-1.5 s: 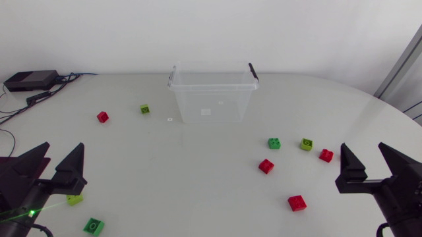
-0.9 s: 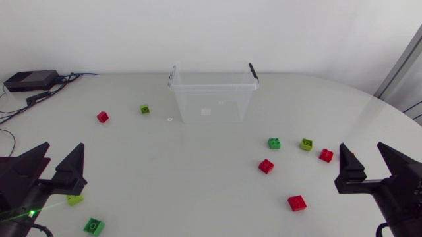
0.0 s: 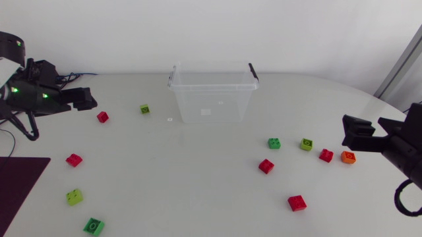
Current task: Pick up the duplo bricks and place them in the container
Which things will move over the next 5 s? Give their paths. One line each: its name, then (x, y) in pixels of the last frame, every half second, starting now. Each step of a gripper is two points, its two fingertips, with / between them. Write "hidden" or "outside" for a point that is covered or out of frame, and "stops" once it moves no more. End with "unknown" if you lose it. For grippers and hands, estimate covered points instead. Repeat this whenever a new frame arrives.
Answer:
red duplo brick: (103, 117) (103, 117) (103, 117) (103, 117) (103, 117) (104, 118) (113, 89) (157, 61) (197, 54) (204, 87) (202, 109)
robot's left gripper: (74, 111)/(101, 108) (87, 118)/(105, 121) (103, 116)/(116, 120) (101, 119)/(110, 122) (102, 118)/(109, 120) (106, 119)/(111, 121) (102, 108)/(107, 109) (162, 56)/(166, 58) (200, 54)/(205, 56) (201, 71)/(209, 75) (176, 57)/(189, 57)
robot's right gripper: (337, 120)/(375, 124) (328, 132)/(362, 135) (329, 140)/(363, 144) (329, 140)/(364, 144) (330, 141)/(365, 145) (329, 143)/(363, 147) (329, 141)/(363, 146) (325, 145)/(359, 148) (335, 155)/(365, 162) (336, 159)/(364, 169) (335, 160)/(364, 168)

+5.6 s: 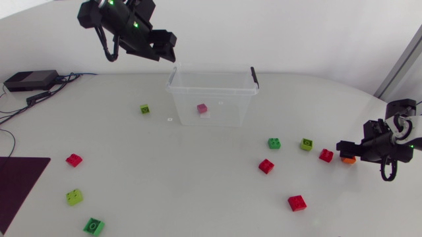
orange duplo brick: (348, 157) (349, 156) (334, 130) (318, 103) (299, 91) (280, 79) (265, 70) (256, 67) (253, 66) (253, 66) (247, 63)
robot's left gripper: (159, 62)/(175, 64) (132, 84)/(152, 90) (120, 94)/(139, 101) (128, 110)/(143, 115) (135, 106)/(148, 113) (137, 107)/(149, 114) (141, 108)/(148, 113) (145, 111)/(149, 114) (146, 114)/(150, 117) (146, 106)/(157, 115) (154, 108)/(159, 112)
robot's right gripper: (336, 157)/(358, 161) (338, 155)/(347, 156) (329, 132)/(339, 132) (307, 102)/(318, 101) (285, 88)/(295, 86) (268, 77)/(277, 76) (253, 69)/(263, 67) (245, 65)/(254, 64) (244, 65)/(254, 64) (244, 65)/(254, 64) (239, 62)/(248, 60)

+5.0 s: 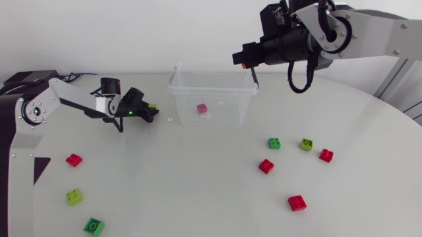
orange duplo brick: (247, 63) (241, 62) (228, 79) (219, 114) (207, 116) stops
lime duplo brick: (152, 108) (149, 115) (138, 86) (161, 65) (188, 67) (187, 107) (187, 115) stops
lime duplo brick: (307, 144) (307, 144) (307, 144) (307, 144) (307, 144) (307, 144) (307, 144) (307, 144) (307, 142) (310, 134) (315, 115)
robot's left gripper: (154, 108)/(159, 112) (151, 115)/(156, 119) (138, 84)/(145, 89) (166, 64)/(174, 70) (192, 62)/(200, 67) (174, 57)/(194, 68) (127, 78)/(150, 93) (107, 123)/(129, 139) (94, 160)/(114, 177) (87, 199)/(103, 220) (87, 222)/outside
robot's right gripper: (239, 62)/(248, 60) (233, 62)/(242, 60) (222, 72)/(230, 70) (225, 74)/(246, 70) (251, 89)/(277, 83) (281, 111)/(307, 104) (301, 135)/(328, 135) (298, 140)/(318, 144) (299, 147)/(308, 149) (303, 134)/(313, 136) (313, 117)/(323, 119)

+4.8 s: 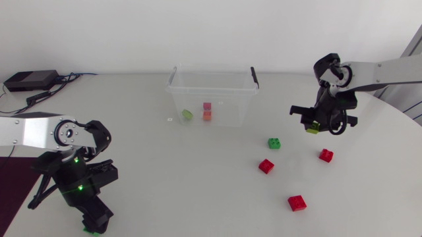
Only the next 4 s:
lime duplo brick: (313, 127) (320, 97) (270, 65) (233, 72) (232, 89) (231, 107) stops
green duplo brick: (94, 226) (92, 226) (96, 210) (121, 149) (155, 109) (189, 68) (198, 111) stops
robot's left gripper: (88, 216)/(103, 236) (91, 224)/(99, 233) (95, 211)/(102, 217) (122, 133)/(129, 139) (166, 72)/(174, 77) (186, 66)/(194, 70) (161, 71)/(181, 80) (99, 89)/(120, 100) (72, 124)/(94, 136)
robot's right gripper: (306, 131)/(316, 133) (310, 100)/(320, 102) (258, 69)/(268, 69) (223, 73)/(236, 72) (228, 71)/(254, 68) (258, 115)/(285, 109) (267, 138)/(293, 134) (266, 143)/(283, 141) (271, 144)/(280, 143)

